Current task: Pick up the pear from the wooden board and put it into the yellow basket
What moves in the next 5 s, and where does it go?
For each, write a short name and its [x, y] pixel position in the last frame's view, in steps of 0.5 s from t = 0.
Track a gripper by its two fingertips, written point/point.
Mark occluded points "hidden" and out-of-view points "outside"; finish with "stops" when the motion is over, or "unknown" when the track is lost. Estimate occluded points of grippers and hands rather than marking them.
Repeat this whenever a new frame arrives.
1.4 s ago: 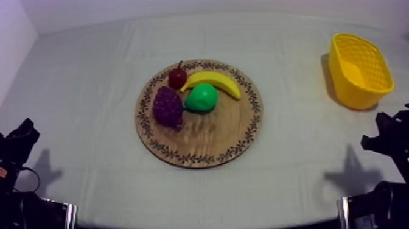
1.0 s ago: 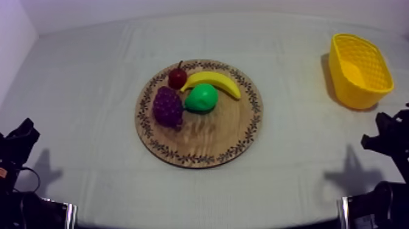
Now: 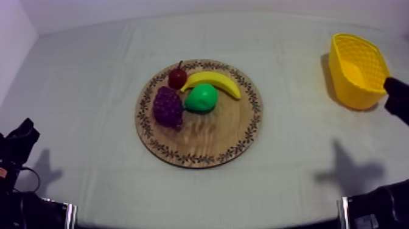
green pear: [201, 98] [201, 98] [201, 98] [201, 98] [201, 98] [201, 98] [201, 98] [201, 98] [201, 98] [201, 98] [209, 83]
robot's right gripper: [387, 79]/[388, 79] [356, 20]/[356, 20] [292, 21]/[293, 20] [279, 61]/[287, 50] [263, 90]/[275, 61] [227, 87]/[238, 58] [200, 96]/[211, 68] [198, 102]/[208, 76] [197, 107]/[206, 82] [195, 112]/[203, 89] [202, 104]/[210, 82]

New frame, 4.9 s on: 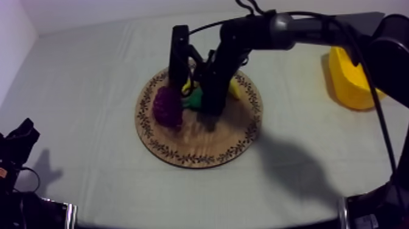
green pear: [201, 99] [239, 22] [348, 3] [364, 52] [360, 61] [357, 69] [353, 77] [352, 75] [351, 73] stops
robot's right gripper: [199, 110]/[207, 88] [231, 39]/[248, 19] outside [343, 48]/[367, 52] [343, 60]/[366, 64] [339, 61]/[365, 67] [355, 56]/[363, 57] [365, 61]/[365, 61] [367, 105]/[367, 105] [371, 117]/[376, 117] [372, 114]/[376, 114]

